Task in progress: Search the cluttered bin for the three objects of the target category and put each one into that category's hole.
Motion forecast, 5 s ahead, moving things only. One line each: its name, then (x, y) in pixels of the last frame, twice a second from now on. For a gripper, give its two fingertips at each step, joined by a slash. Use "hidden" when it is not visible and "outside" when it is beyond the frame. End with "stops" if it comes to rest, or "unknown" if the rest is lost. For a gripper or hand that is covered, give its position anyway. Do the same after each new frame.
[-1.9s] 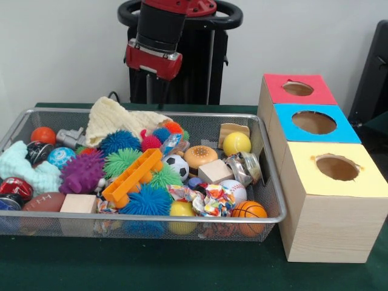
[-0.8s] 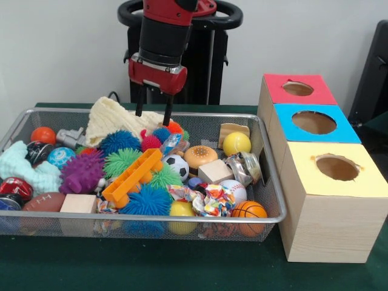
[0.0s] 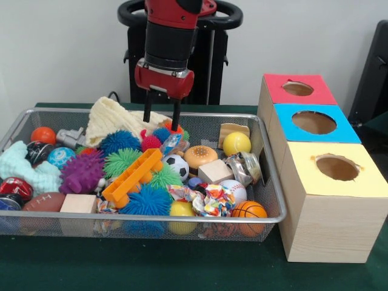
gripper: (166, 129)/(147, 123) (168, 130)/(149, 124) (172, 132)/(153, 127) (173, 138)/(155, 132) (175, 142)/(164, 138) (175, 142)/(175, 142) (175, 143)/(175, 143) (162, 139)/(162, 139) (155, 127)/(138, 122) (150, 124)/(132, 117) (157, 127)/(139, 120)

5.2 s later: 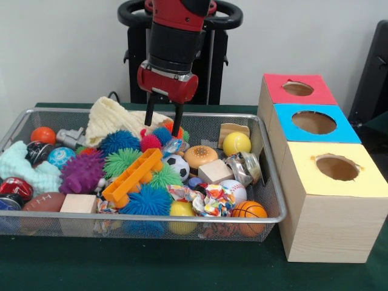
gripper: (167, 134)/(149, 127) (166, 137)/(147, 130) (165, 139)/(147, 132) (170, 145)/(151, 138) (171, 146)/(153, 139) (171, 150)/(153, 143) (167, 162)/(149, 154) (169, 164)/(151, 157) (174, 166)/(157, 158) (173, 164)/(157, 156) (177, 158)/(161, 150)

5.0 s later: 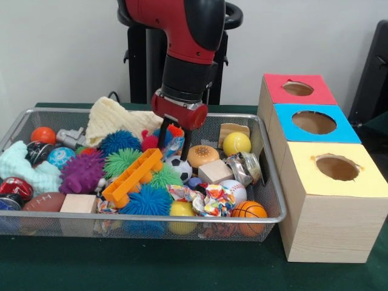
crushed clear plastic bottle with blue label: (175, 147) (173, 145) (167, 144) (163, 135) (153, 105) (121, 78) (112, 79) (153, 87) (179, 82) (156, 53) (170, 48)
gripper: (177, 158)/(161, 150) (181, 148)/(171, 143) (177, 144)/(177, 144) (176, 137)/(176, 137) (166, 102)/(166, 102) (128, 76)/(127, 76) (120, 79)/(120, 78) (166, 86)/(166, 86) (191, 82)/(191, 82) (165, 50)/(165, 50) (180, 47)/(180, 47)

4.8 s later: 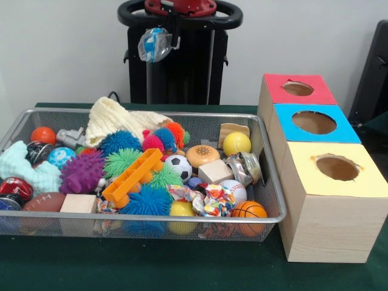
crushed clear plastic bottle with blue label: (155, 45) (192, 53) (230, 59) (250, 62) (261, 64) (265, 70) (263, 73) (263, 72) (271, 60) (277, 27) (256, 13)
gripper: (168, 45)/(168, 45) (203, 52)/(203, 51) (237, 57)/(237, 57) (257, 59)/(257, 59) (268, 62)/(267, 62) (271, 69)/(271, 69) (269, 74)/(269, 74) (268, 75)/(268, 75) (279, 59)/(279, 58) (287, 27)/(286, 27) (264, 10)/(264, 10)

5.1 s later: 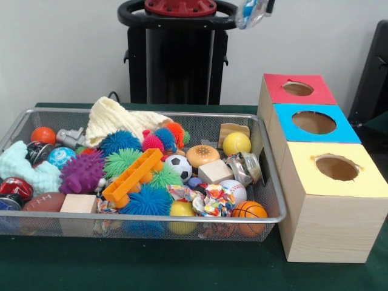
crushed clear plastic bottle with blue label: (251, 12) (233, 24) (249, 48) (266, 65) (284, 85) (296, 94) (299, 91) (294, 82) (291, 84) (291, 93) (299, 90)
gripper: (258, 12)/(257, 12) (244, 28)/(244, 28) (260, 50)/(259, 50) (276, 67)/(276, 67) (293, 86)/(292, 86) (303, 96)/(303, 96) (308, 90)/(307, 90) (302, 80)/(302, 79) (299, 84)/(298, 84) (299, 96)/(299, 95) (309, 91)/(308, 91)

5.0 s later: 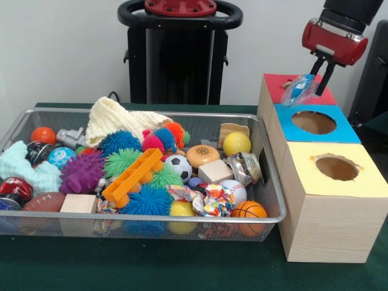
crushed clear plastic bottle with blue label: (299, 90) (301, 84) (299, 88) (297, 93) (299, 96) (308, 107) (319, 118) (317, 119) (308, 128) (301, 132) (299, 132)
gripper: (309, 91)/(308, 91) (310, 84)/(310, 84) (307, 89)/(306, 89) (307, 95)/(306, 95) (308, 101)/(308, 101) (316, 111)/(315, 111) (327, 122)/(326, 122) (326, 120)/(326, 120) (321, 119)/(306, 111) (300, 117)/(282, 107) (292, 115)/(275, 105)

